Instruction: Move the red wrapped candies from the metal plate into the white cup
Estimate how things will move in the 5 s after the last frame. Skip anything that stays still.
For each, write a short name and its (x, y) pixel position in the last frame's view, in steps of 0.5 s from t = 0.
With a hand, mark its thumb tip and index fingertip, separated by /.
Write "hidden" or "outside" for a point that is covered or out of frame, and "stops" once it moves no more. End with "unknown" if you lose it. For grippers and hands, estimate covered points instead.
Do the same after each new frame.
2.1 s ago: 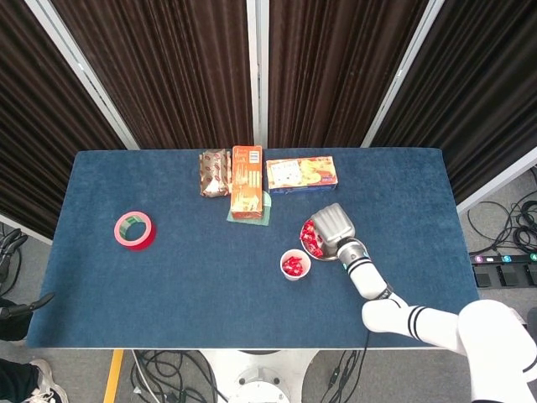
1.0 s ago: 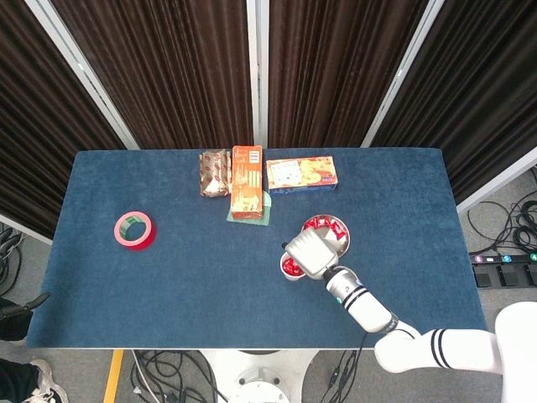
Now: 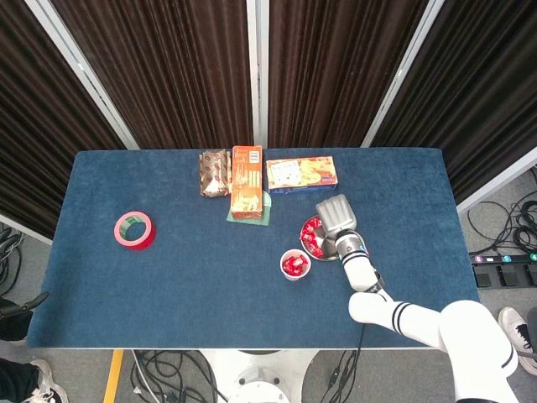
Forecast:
red wrapped candy: (322, 222) hidden hidden hidden hidden hidden (300, 245) hidden (294, 259) stops
right robot hand: (324, 227)/(321, 217) (321, 228)/(318, 218) (320, 228)/(318, 220) (321, 228)/(319, 221) (320, 228)/(318, 222) (315, 228)/(312, 221) (303, 247)/(297, 240) (294, 259)/(284, 247) (307, 241)/(299, 227) (308, 240)/(301, 227) (307, 242)/(298, 231)

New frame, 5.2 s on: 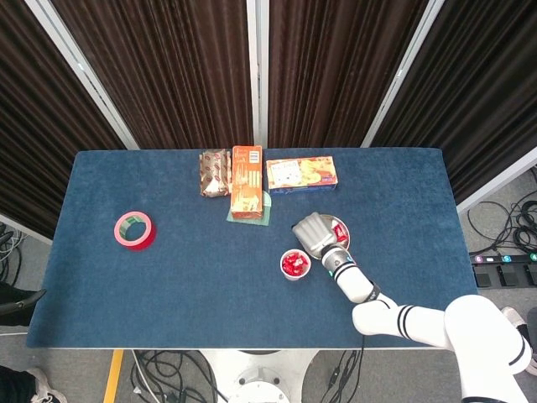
right robot hand: (306, 243)/(297, 233) (310, 242)/(305, 234) (320, 242)/(315, 231) (326, 240)/(320, 229) (333, 241)/(327, 226) (335, 244)/(331, 227) (332, 243)/(328, 228) (326, 243)/(323, 231) (326, 243)/(322, 233) (321, 243)/(316, 228) (301, 263)/(293, 249)

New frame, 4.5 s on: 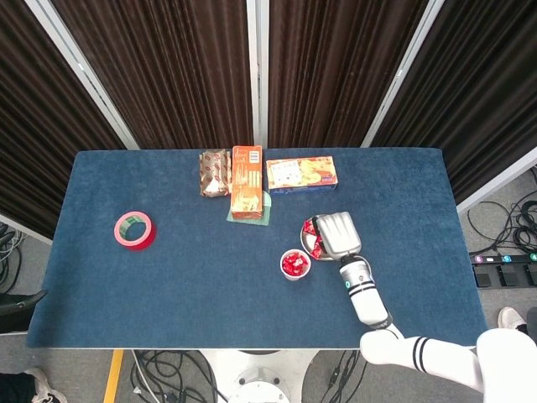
red wrapped candy: (321, 240) hidden hidden (300, 264) stops
red wrapped candy: (310, 228) (310, 228) (310, 228) (310, 228) (310, 228) (310, 228) (310, 228) (309, 229) (309, 232) (303, 243) (298, 256)
right robot hand: (321, 243)/(316, 228) (301, 263)/(293, 249) (297, 268)/(286, 249) (328, 246)/(323, 222) (323, 235)/(318, 213) (315, 237)/(310, 212) (311, 238)/(308, 217) (312, 238)/(309, 221) (312, 237)/(309, 225) (308, 247)/(304, 234) (303, 260)/(298, 245)

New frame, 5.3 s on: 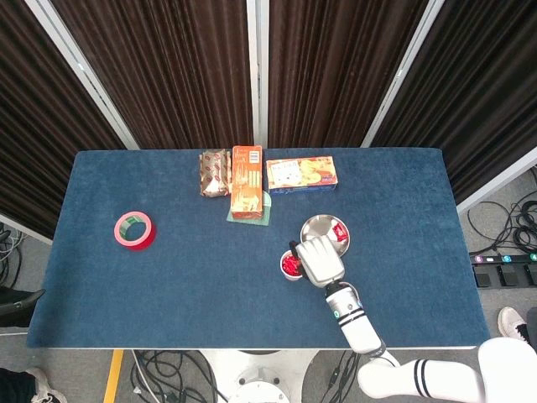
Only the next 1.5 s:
left robot hand: (44, 290)/(13, 233) (45, 290)/(14, 233) (58, 293)/(30, 233) (65, 296)/(40, 234)
right robot hand: (300, 268)/(294, 251) (303, 259)/(295, 234) (377, 240)/(370, 209) (436, 252)/(425, 210)

